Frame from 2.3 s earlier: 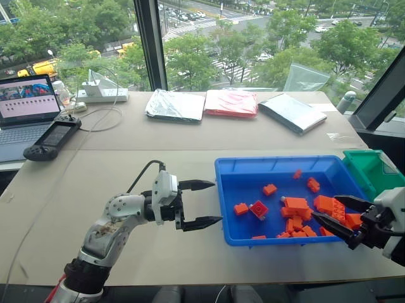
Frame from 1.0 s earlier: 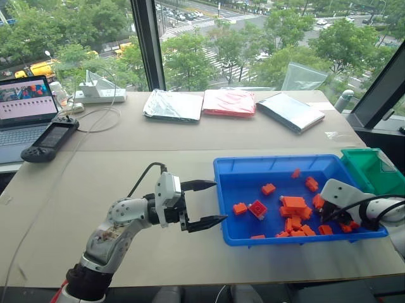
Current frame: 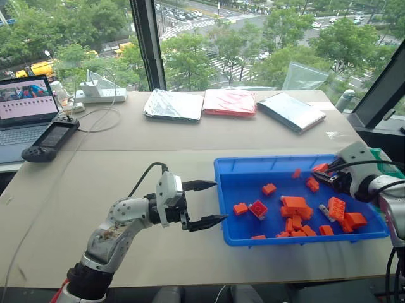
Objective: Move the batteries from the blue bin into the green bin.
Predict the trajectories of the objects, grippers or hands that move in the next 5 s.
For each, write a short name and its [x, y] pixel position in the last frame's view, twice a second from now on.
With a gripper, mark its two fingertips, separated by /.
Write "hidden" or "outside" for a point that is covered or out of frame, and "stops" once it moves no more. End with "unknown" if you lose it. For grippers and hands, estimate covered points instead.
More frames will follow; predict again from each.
grey battery: [327, 213] [328, 213] [325, 212] [325, 212] [326, 212] [318, 215] [318, 217] [316, 216] [314, 216] [319, 207] [358, 178]
orange toy brick: [321, 169] [324, 177] stops
right gripper: [311, 173]/[327, 165] [316, 171]/[331, 164] [317, 200]/[335, 182] [320, 211]/[337, 193] [324, 216]/[339, 201] [340, 223]/[337, 207] [320, 213]/[325, 203] [308, 216]/[323, 202] [306, 217]/[319, 206] [313, 206]/[321, 201] [353, 179]/[359, 174]

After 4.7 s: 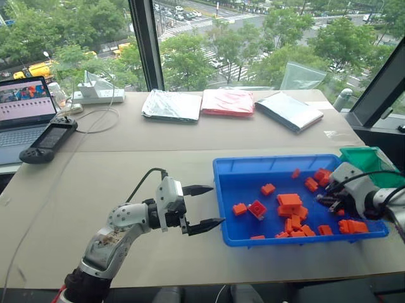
grey battery: [322, 201] [382, 163] [379, 186] hidden hidden [378, 193] stops
large orange toy brick: [289, 201] [291, 201] [289, 200] [290, 201] [290, 201] [295, 194] [294, 194] [293, 194] hidden hidden hidden
right gripper: [316, 200]/[323, 196] [378, 165]/[383, 160] [383, 168]/[374, 149] [289, 202]/[311, 186] [282, 208]/[301, 195] [280, 206]/[296, 196] [278, 202]/[293, 194] [281, 203]/[287, 194] [282, 207]/[285, 195] [275, 201]/[289, 193] [273, 206]/[282, 197]

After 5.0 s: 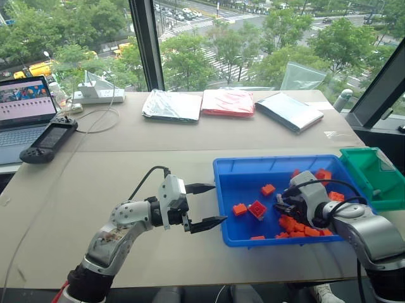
grey battery: [280, 201] [294, 194] [353, 168] [377, 185] [380, 196] [379, 196] [379, 196] [379, 196] hidden hidden [379, 196]
large orange toy brick: hidden [306, 191] [306, 189] [306, 188] [308, 189] [308, 189] [308, 189] [308, 189] [308, 189] hidden [319, 202]
red-orange square brick: [258, 209] [258, 209] [258, 209] [258, 209] [258, 209] [258, 209] [258, 209] [259, 202] [287, 180] hidden [299, 177]
right gripper: [273, 206]/[282, 197] [291, 197]/[297, 191] [349, 169]/[355, 164] [368, 158]/[368, 140] [283, 205]/[295, 182] [256, 224]/[271, 200] [251, 218]/[268, 199] [252, 210]/[267, 199] [283, 187]/[296, 174] [259, 190]/[278, 172] [248, 218]/[262, 200]

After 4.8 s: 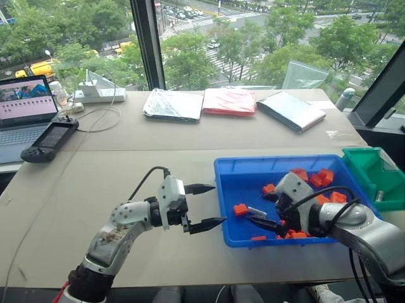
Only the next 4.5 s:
grey battery: [258, 212] [256, 211] [282, 177] [327, 159] [374, 165] [375, 180] hidden hidden hidden [379, 195]
left gripper: [215, 187]/[227, 218] [215, 187]/[227, 218] [216, 188]/[227, 219] [216, 187]/[228, 218] [216, 185]/[229, 216] [216, 183]/[229, 214] [216, 176]/[231, 205] [217, 170]/[232, 199] [215, 168]/[231, 195] [205, 163]/[223, 186]
right gripper: [246, 217]/[263, 196] [250, 218]/[260, 205] [278, 181]/[286, 173] [323, 161]/[330, 157] [370, 167]/[376, 162] [374, 174]/[372, 151] [323, 155]/[339, 140] [277, 172]/[298, 156] [264, 196]/[281, 177] [263, 192]/[283, 174]

